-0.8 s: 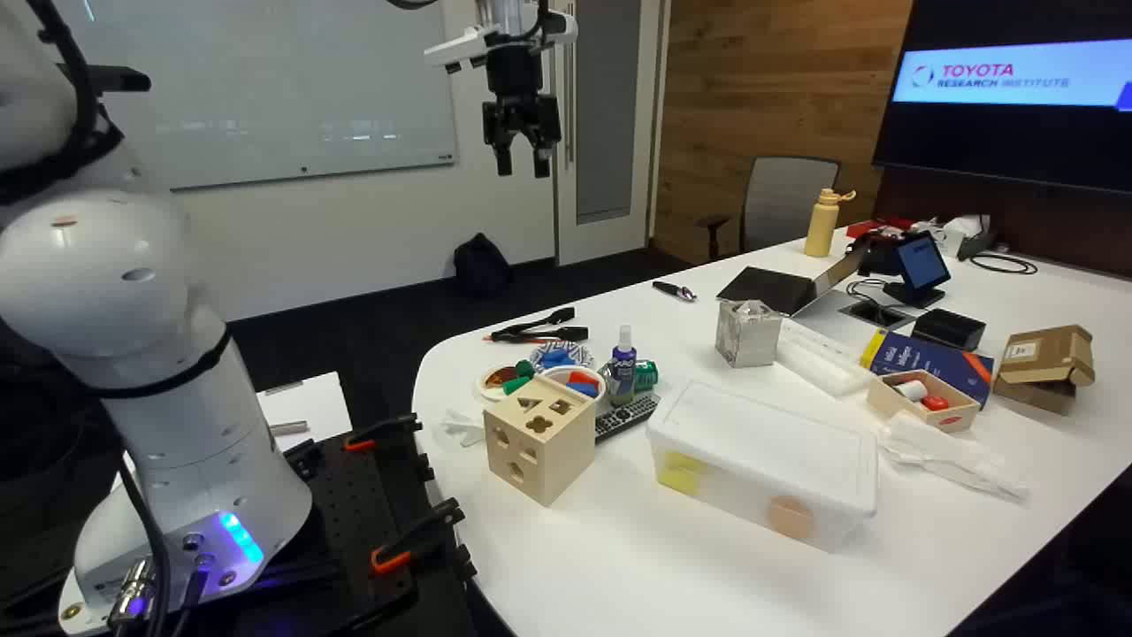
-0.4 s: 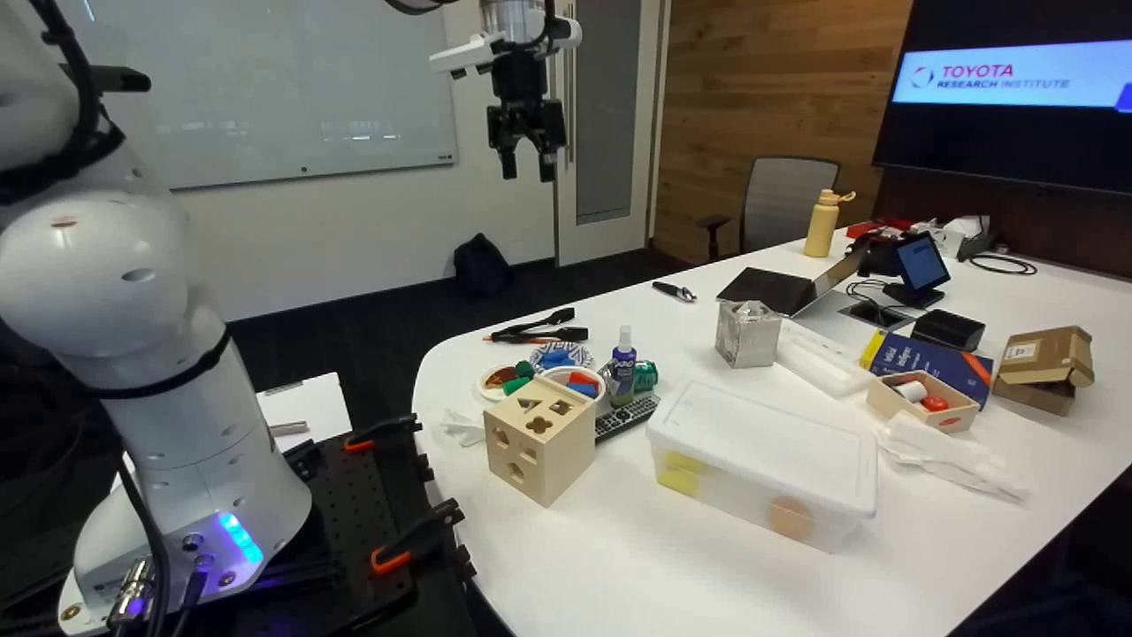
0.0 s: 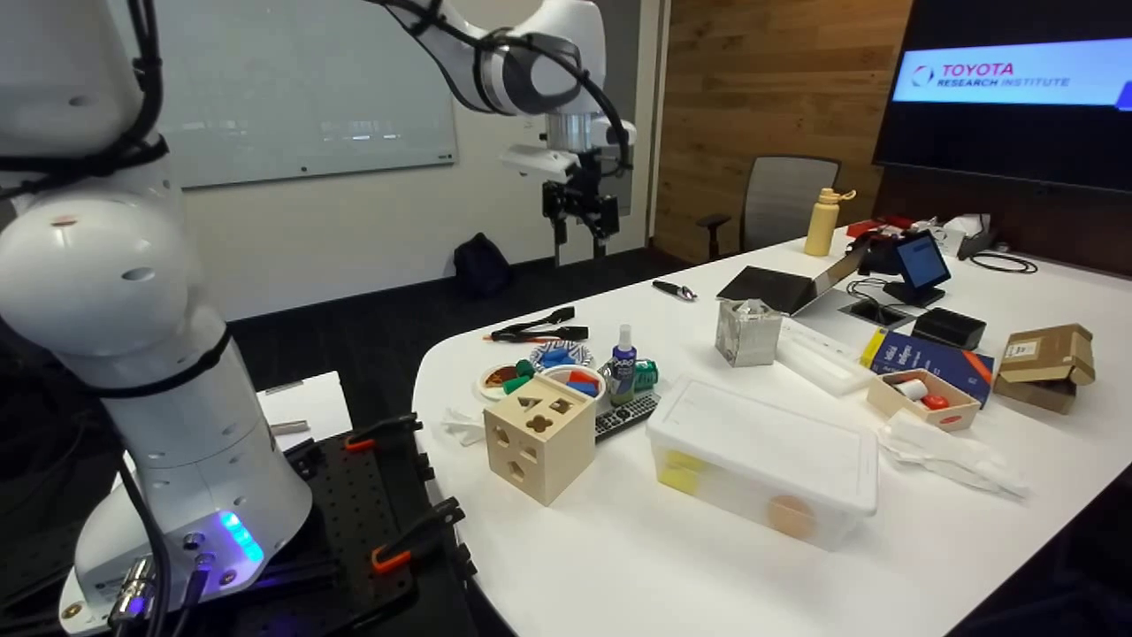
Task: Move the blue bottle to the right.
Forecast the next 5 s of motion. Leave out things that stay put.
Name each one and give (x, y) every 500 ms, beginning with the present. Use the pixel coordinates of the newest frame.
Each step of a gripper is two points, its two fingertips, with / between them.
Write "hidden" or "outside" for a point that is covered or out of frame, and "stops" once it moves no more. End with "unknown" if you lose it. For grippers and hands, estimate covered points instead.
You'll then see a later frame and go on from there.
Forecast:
blue spray bottle: (623, 370) (623, 370) (623, 370) (623, 370) (623, 370) (622, 370) (623, 354) (625, 329) (621, 339) (616, 391) (618, 434)
gripper: (598, 257)/(562, 244) (607, 328)/(575, 310) (627, 339)/(594, 322) (634, 351)/(601, 336) (639, 352)/(614, 341) (633, 351)/(622, 346) (629, 346)/(618, 341) (638, 301)/(628, 296) (628, 296)/(622, 290) (617, 352)/(617, 344) (625, 420)/(626, 408)

